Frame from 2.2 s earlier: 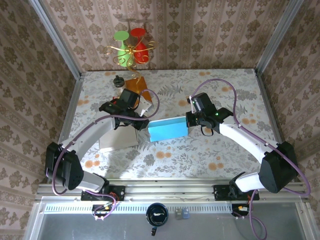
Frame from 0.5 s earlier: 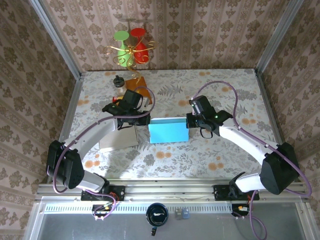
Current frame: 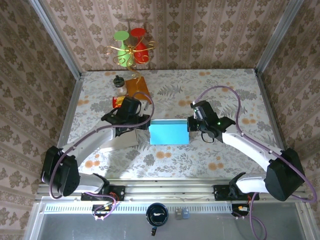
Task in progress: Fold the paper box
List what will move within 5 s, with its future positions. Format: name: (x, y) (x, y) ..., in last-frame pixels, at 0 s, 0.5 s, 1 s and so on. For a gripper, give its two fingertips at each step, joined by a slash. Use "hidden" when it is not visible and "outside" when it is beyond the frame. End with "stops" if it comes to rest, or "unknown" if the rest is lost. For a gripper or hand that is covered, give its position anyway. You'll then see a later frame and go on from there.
blue paper box: (169, 132) (170, 134) (173, 137) (179, 139) stops
robot's left gripper: (149, 121)/(149, 121) (150, 125)/(150, 125) (153, 128)/(153, 128) (157, 130)/(157, 130) (159, 131)/(159, 131) (159, 131)/(159, 131) (159, 131)/(159, 131) (153, 130)/(161, 134) (140, 124)/(149, 121) (154, 131)/(160, 128) (155, 134)/(161, 132)
robot's right gripper: (189, 121)/(190, 121) (190, 124)/(190, 124) (191, 127)/(194, 126) (191, 127)/(200, 132) (202, 128)/(206, 139) (199, 133)/(200, 143) (198, 134)/(199, 141) stops

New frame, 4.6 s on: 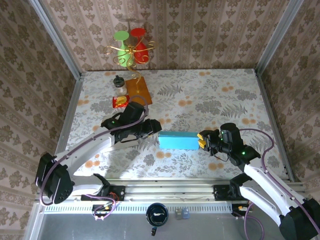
blue paper box: (179, 140) (180, 140) (180, 141) (181, 141) (181, 141) (182, 142) (183, 144) (183, 142) (180, 137) (178, 132) (177, 130)
robot's left gripper: (155, 132)/(161, 129) (156, 135)/(161, 133) (157, 137)/(161, 136) (158, 137)/(162, 136) (159, 137)/(162, 135) (159, 138)/(162, 137) (161, 136)/(164, 136) (160, 134)/(163, 134) (155, 140)/(160, 139) (152, 139)/(158, 139) (135, 120)/(150, 118)
robot's right gripper: (198, 135)/(199, 140) (198, 135)/(199, 140) (198, 136)/(199, 141) (200, 135)/(202, 141) (201, 138)/(203, 143) (204, 135)/(205, 144) (203, 143)/(203, 155) (198, 137)/(198, 145) (192, 125)/(194, 135) (198, 132)/(206, 142) (209, 115)/(224, 124)

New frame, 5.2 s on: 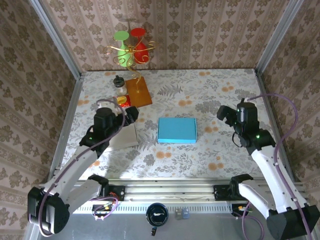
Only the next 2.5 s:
robot's left gripper: (120, 113)/(135, 108) (103, 118)/(119, 110) (95, 119)/(113, 112) (96, 117)/(113, 116) (93, 116)/(110, 115) (92, 114)/(110, 112)
robot's right gripper: (223, 109)/(241, 117) (220, 119)/(237, 121) (216, 112)/(233, 113) stops

